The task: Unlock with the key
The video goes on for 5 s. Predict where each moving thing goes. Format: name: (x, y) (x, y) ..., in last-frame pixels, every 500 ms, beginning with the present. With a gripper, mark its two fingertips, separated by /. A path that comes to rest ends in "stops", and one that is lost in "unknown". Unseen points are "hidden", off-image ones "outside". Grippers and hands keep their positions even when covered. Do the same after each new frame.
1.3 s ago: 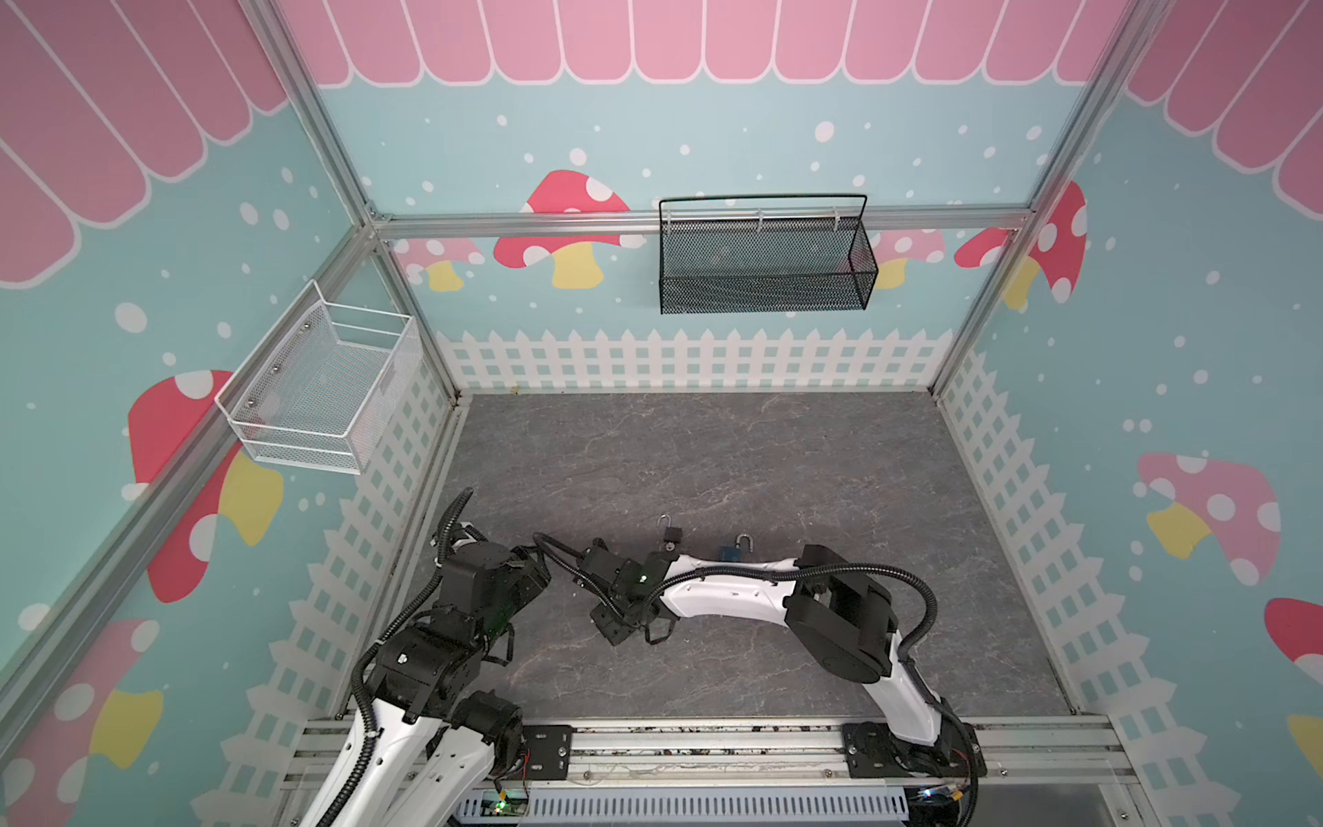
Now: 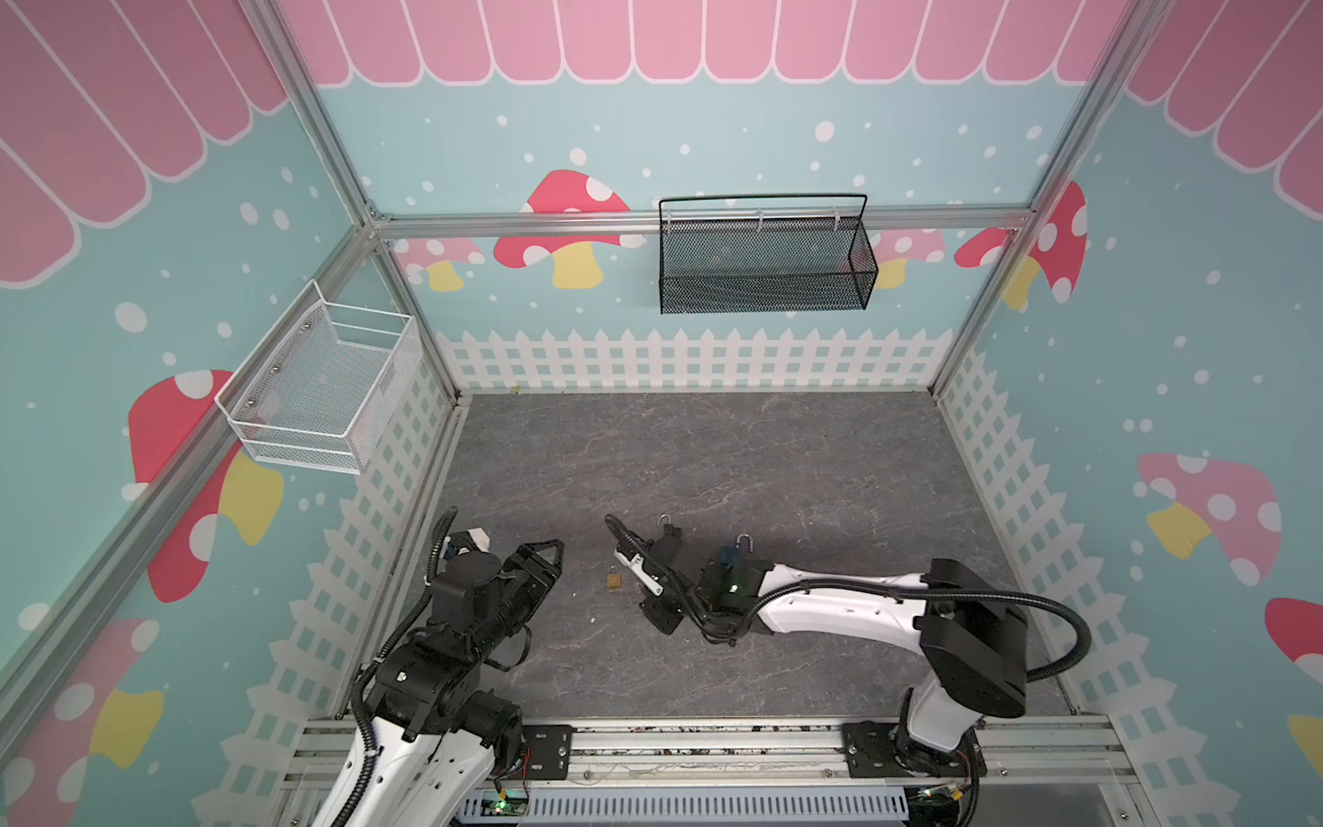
small silver key with ring: hidden hidden hidden (633, 552) (647, 545) (658, 542) (659, 540) (664, 535) (674, 540) (684, 553) (692, 565)
robot's left gripper: (543, 571)/(560, 545) (612, 552)/(625, 534) (628, 536)/(634, 529) (631, 532)/(631, 532) (636, 526)/(636, 526) (658, 511)/(659, 511) (664, 510)/(664, 510) (663, 510)/(664, 510) (613, 520)/(637, 515) (592, 567)/(623, 561) (602, 576)/(625, 575)
robot's right gripper: (644, 591)/(644, 591) (640, 570)/(640, 569) (639, 557)/(640, 556) (638, 557)/(639, 557) (651, 541)/(663, 528) (661, 537)/(666, 529) (658, 537)/(659, 533) (659, 534)/(659, 533) (686, 552)/(687, 552) (696, 577)/(696, 577) (696, 577)/(696, 577)

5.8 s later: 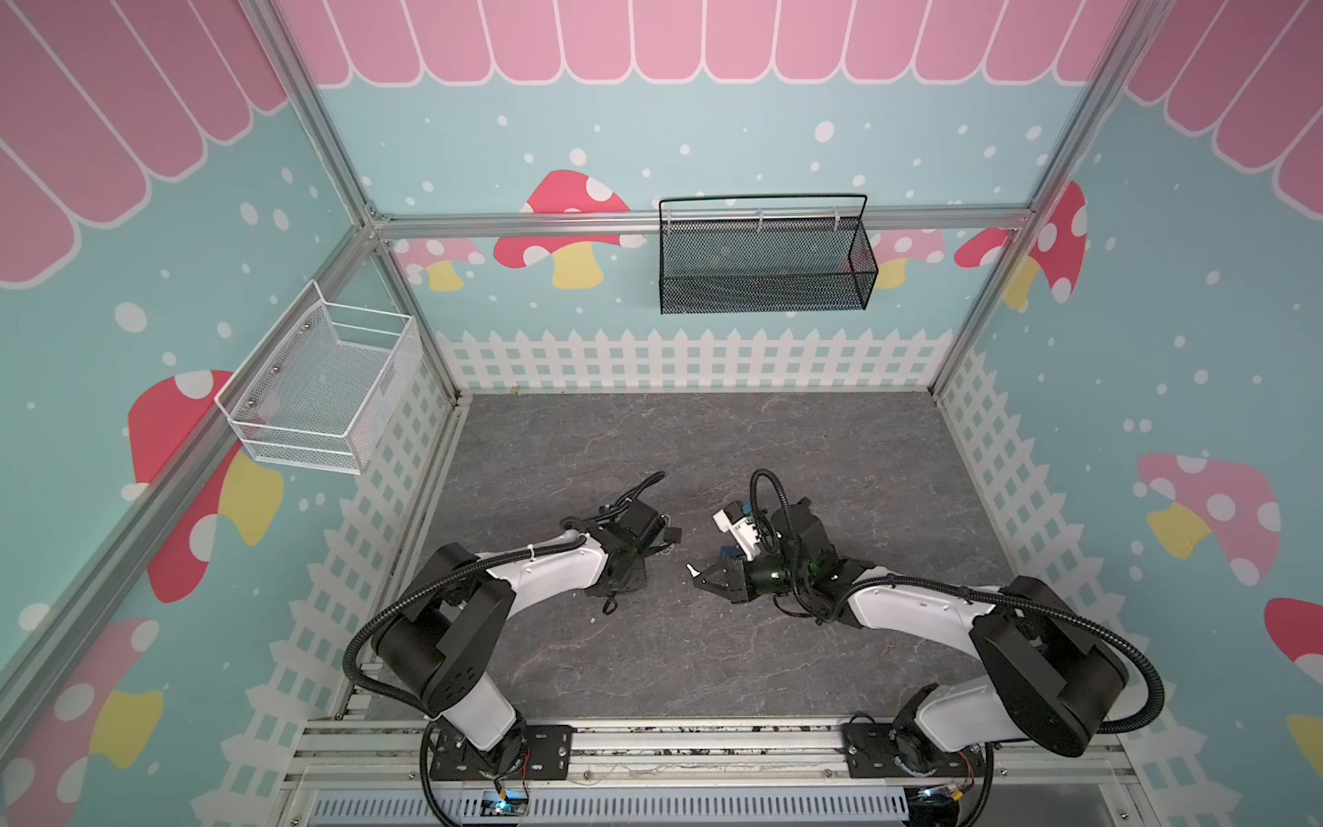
small silver key with ring: (692, 571) (692, 571) (681, 584) (663, 571) hidden hidden hidden hidden hidden hidden hidden
robot's left gripper: (611, 581)/(625, 579) (612, 581)/(621, 579) (633, 554)/(641, 550) (643, 549)/(651, 544) stops
robot's right gripper: (695, 581)/(695, 581) (695, 582)/(695, 582) (685, 596)/(685, 596) (666, 573)/(666, 573) (655, 572)/(655, 572) (648, 570)/(648, 570) (648, 565)/(649, 565) (645, 570)/(646, 570) (645, 566)/(645, 566) stops

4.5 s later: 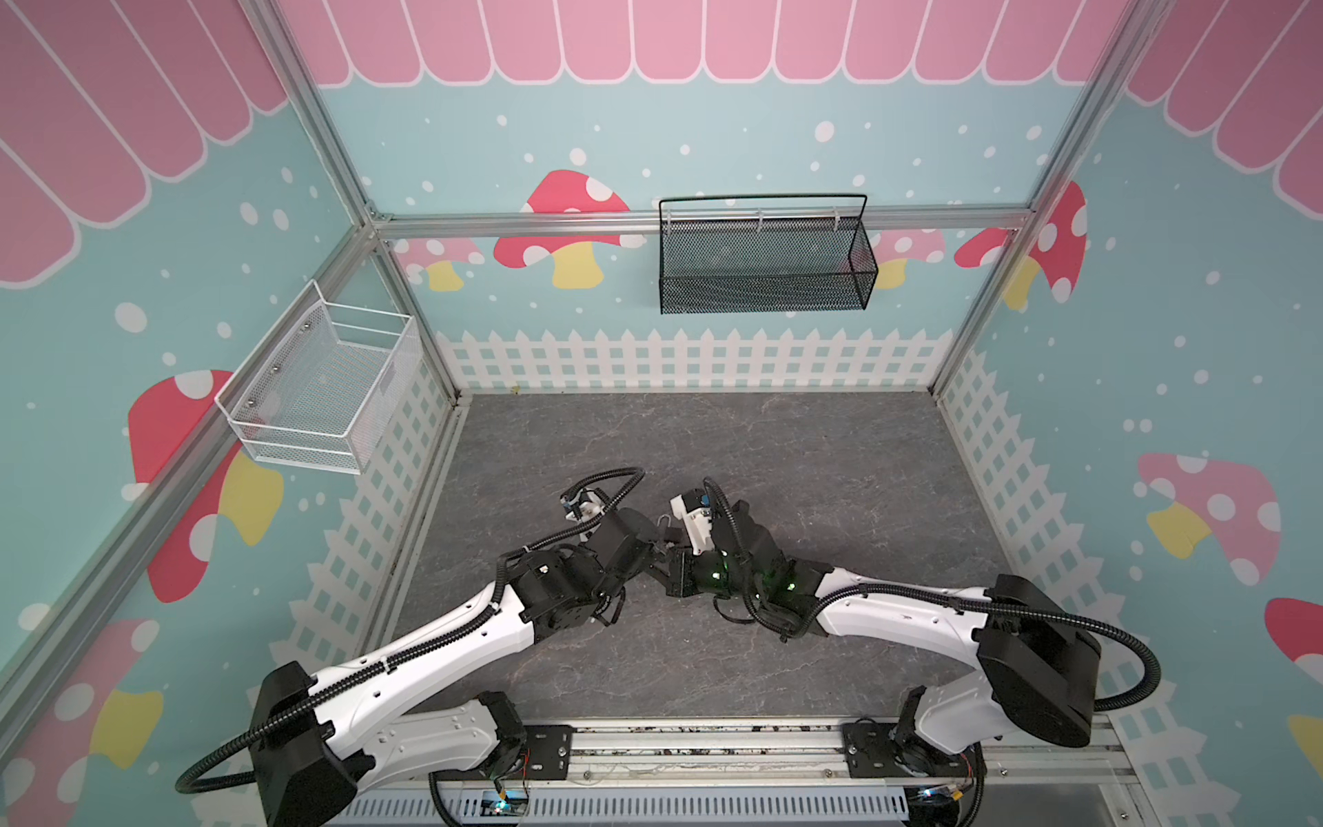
robot's left gripper: (632, 541)/(639, 536) (636, 543)/(644, 539) (652, 533)/(659, 529) (651, 530)/(658, 526) (634, 523)/(642, 521) (659, 529)/(668, 534) (672, 527)/(680, 532) (673, 532)/(681, 538) (672, 528)/(680, 533) (654, 550)/(663, 552) (631, 605)/(639, 605)
robot's right gripper: (643, 563)/(644, 563) (645, 559)/(645, 559) (657, 548)/(657, 548) (656, 549)/(657, 549) (677, 538)/(687, 534) (672, 519)/(694, 507) (673, 504)/(699, 489) (680, 508)/(710, 490) (698, 514)/(728, 497) (729, 524)/(757, 513) (732, 572)/(755, 564)

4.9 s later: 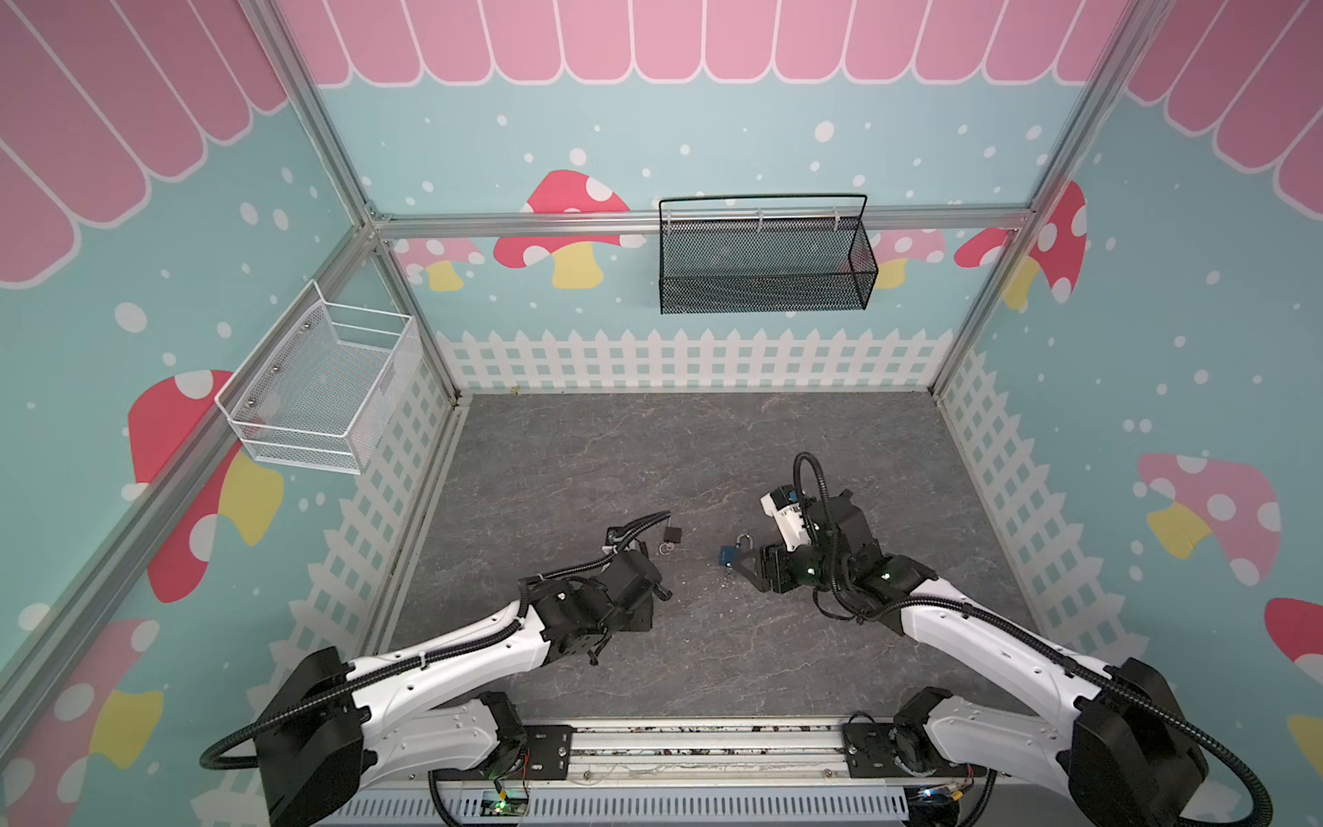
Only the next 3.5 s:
robot's left gripper: (634, 598)/(642, 598) (634, 612)/(642, 613) (633, 617)/(642, 617) (626, 602)/(662, 603) (473, 516)/(527, 487) (480, 510)/(531, 493) (497, 497)/(548, 486) (493, 497)/(544, 485)
robot's right gripper: (733, 562)/(757, 554) (727, 583)/(747, 575) (726, 585)/(745, 577) (726, 577)/(746, 568) (804, 466)/(856, 475) (895, 491)/(948, 508) (851, 511)/(901, 509) (851, 500)/(903, 497)

